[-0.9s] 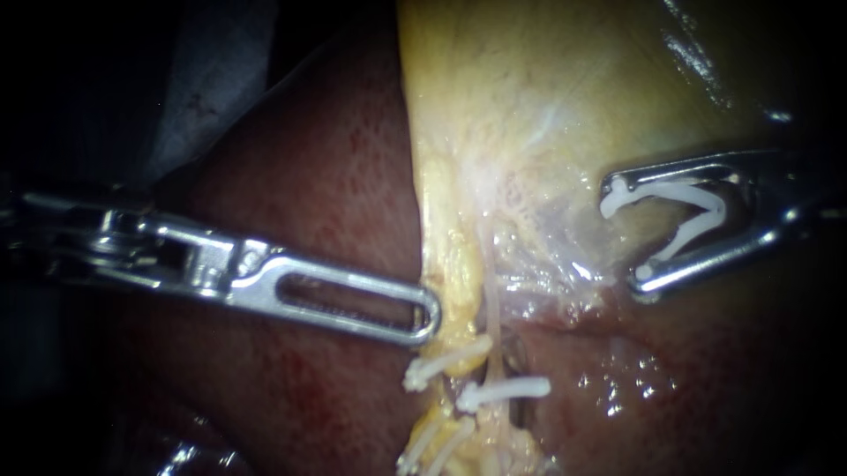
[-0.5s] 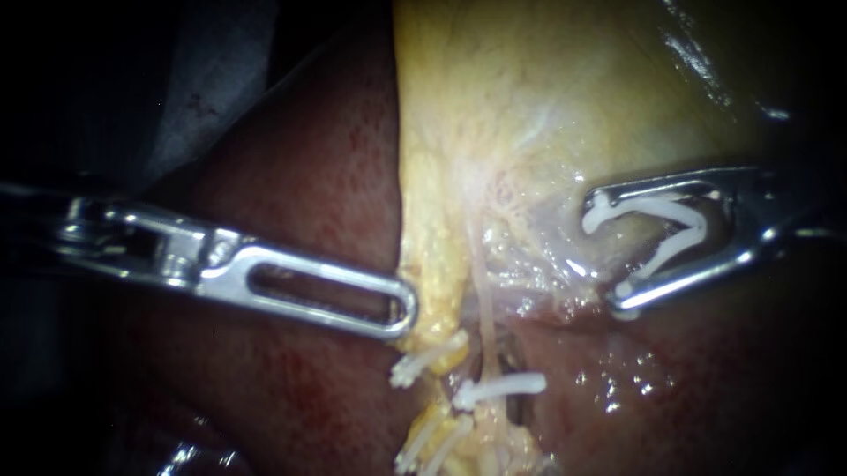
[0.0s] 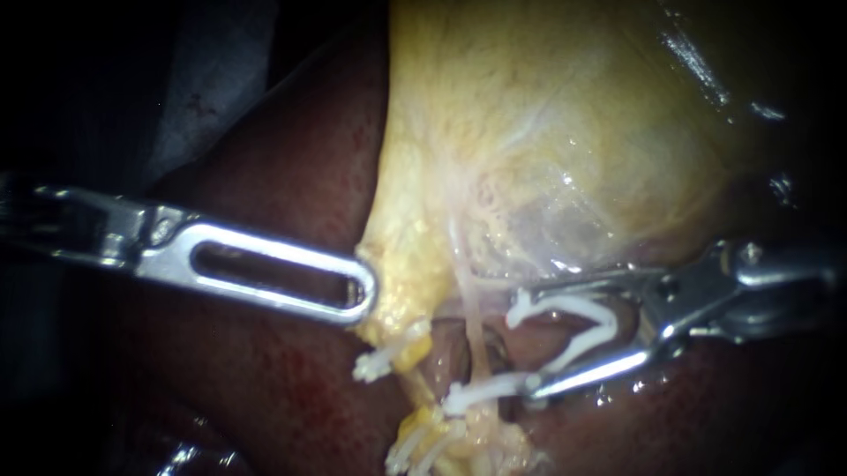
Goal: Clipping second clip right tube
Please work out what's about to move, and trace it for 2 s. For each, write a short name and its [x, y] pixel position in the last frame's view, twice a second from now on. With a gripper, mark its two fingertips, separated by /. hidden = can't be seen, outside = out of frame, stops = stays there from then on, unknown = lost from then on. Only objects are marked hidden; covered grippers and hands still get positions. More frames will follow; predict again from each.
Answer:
white surgical clip: [562, 340] [545, 365] [523, 360] [500, 356] [487, 353]
right gripper: [511, 296]/[527, 397] [494, 324]/[507, 415] [474, 330]/[480, 399] [454, 335]/[453, 384] [442, 338]/[437, 374]

